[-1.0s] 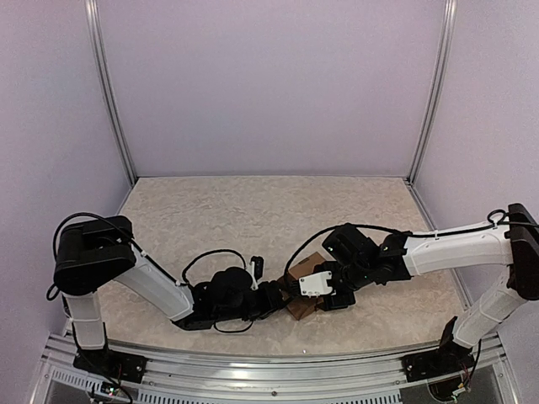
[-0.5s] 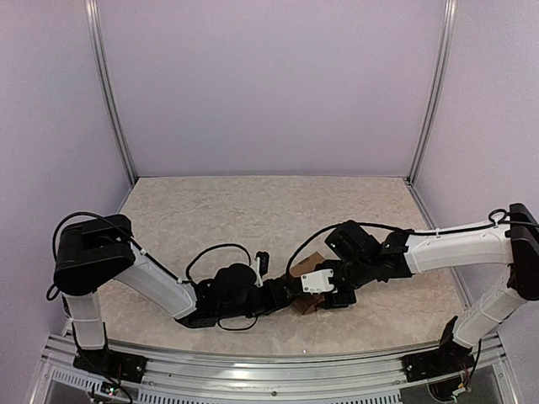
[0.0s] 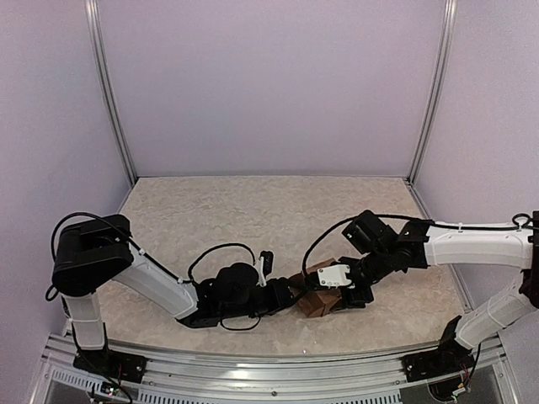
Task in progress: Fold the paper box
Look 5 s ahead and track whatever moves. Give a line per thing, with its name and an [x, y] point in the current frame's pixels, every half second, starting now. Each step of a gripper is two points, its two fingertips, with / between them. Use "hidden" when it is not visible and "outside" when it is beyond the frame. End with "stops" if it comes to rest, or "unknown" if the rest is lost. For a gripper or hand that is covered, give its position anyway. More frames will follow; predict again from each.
brown cardboard box: [321, 288] [327, 287] [332, 286] [337, 285] [335, 284] [328, 289] [330, 289] [333, 289] [334, 288] stops
robot's left gripper: [294, 295]/[305, 289] [301, 290]/[311, 283] [301, 294]/[312, 288] [313, 287]/[324, 282] [308, 289]/[320, 286] [302, 301]/[314, 306] [312, 315]/[313, 315] [325, 309]/[325, 310] [319, 308]/[319, 308] [332, 302]/[332, 302] [336, 309]/[336, 309]
robot's right gripper: [332, 309]/[327, 285] [345, 274]/[348, 255] [341, 278]/[345, 268] [341, 275]/[346, 267] [342, 274]/[346, 266] [357, 264]/[360, 257] [356, 268]/[356, 268] [346, 282]/[347, 281] [348, 281]/[348, 281] stops

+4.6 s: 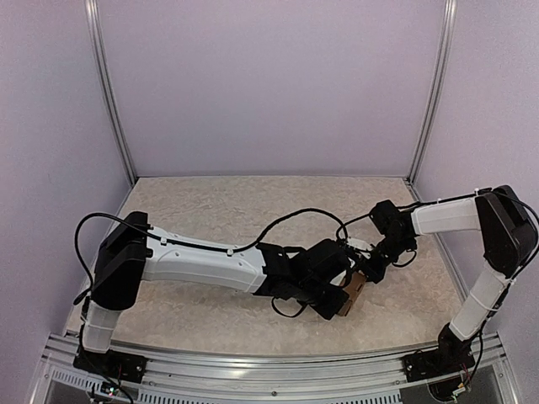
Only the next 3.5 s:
robot's left gripper: [339, 302]/[339, 302] [330, 312]/[330, 312] [295, 306]/[296, 307] [316, 286]/[316, 286] [305, 283]/[310, 289] [265, 253]/[276, 261] [189, 197]/[220, 202] [143, 161]/[176, 157]
robot's right gripper: [352, 283]/[353, 282] [352, 282]/[352, 281] [350, 262]/[351, 261] [337, 266]/[338, 265] [339, 263]/[340, 261] [369, 221]/[371, 217] [379, 206]/[403, 187] [400, 155]/[432, 145]

